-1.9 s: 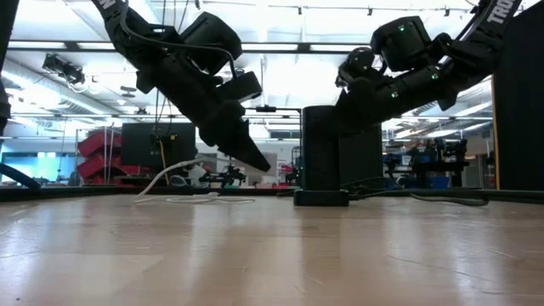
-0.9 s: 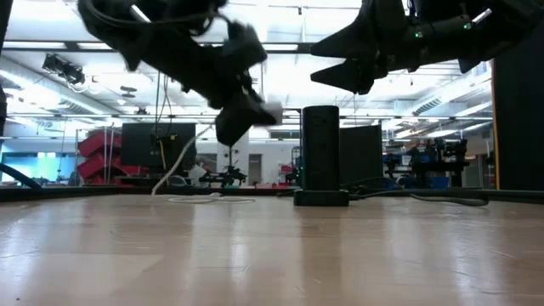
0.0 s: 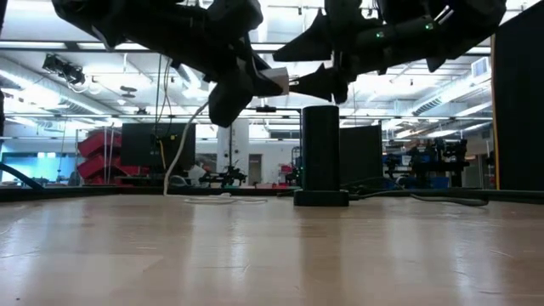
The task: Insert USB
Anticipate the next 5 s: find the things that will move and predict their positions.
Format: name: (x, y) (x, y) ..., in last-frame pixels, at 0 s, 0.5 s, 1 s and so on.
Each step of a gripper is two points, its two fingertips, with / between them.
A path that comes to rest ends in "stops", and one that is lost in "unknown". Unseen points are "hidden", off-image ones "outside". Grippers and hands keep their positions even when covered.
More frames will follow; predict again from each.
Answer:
white USB charger: (272, 82) (281, 76) (284, 77) (284, 83) (285, 86) (285, 87) (292, 88) (308, 79) (343, 60) (358, 73) (355, 129)
white USB cable: (207, 162) (210, 159) (212, 159) (212, 161) (212, 163) (212, 164) (210, 166) (198, 168) (191, 175) (189, 183) (169, 195)
robot's left gripper: (277, 80)/(278, 88) (285, 65)/(287, 72) (287, 68)/(290, 75) (266, 63)/(271, 80) (266, 92)/(271, 105) (269, 98)/(270, 99) (261, 105)/(262, 106) (239, 106)/(239, 106) (222, 127)/(222, 127) (223, 150)/(223, 150) (211, 198)/(211, 198)
robot's right gripper: (274, 58)/(282, 85) (276, 62)/(280, 82) (277, 66)/(278, 78) (279, 78)/(281, 89) (279, 79)/(281, 90) (279, 81)/(282, 92) (289, 81)/(291, 90) (298, 79)/(298, 89) (341, 51)/(339, 61) (356, 61)/(349, 72) (352, 133)/(346, 142)

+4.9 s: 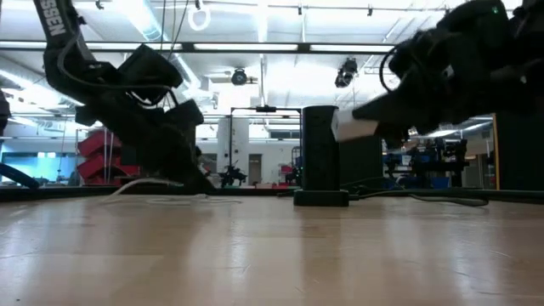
white USB charger: (355, 123) (353, 154) (372, 189) (379, 196) (380, 204) stops
robot's left gripper: (213, 191)/(213, 191) (216, 194)/(216, 193) (244, 136)/(243, 127) (244, 135)/(243, 126) (245, 133)/(245, 121) (221, 38)/(222, 26) (173, 44)/(173, 44) (163, 71)/(163, 71) (146, 57)/(146, 57) (147, 71)/(147, 71) (149, 79)/(149, 79)
robot's right gripper: (351, 116)/(345, 126) (347, 148)/(342, 157) (368, 185)/(360, 190) (373, 194)/(364, 200) (361, 117)/(344, 139) (387, 31)/(380, 42) (443, 10)/(443, 11) (433, 57)/(433, 57) (436, 46)/(436, 46) (432, 71)/(432, 71) (427, 77)/(426, 77)

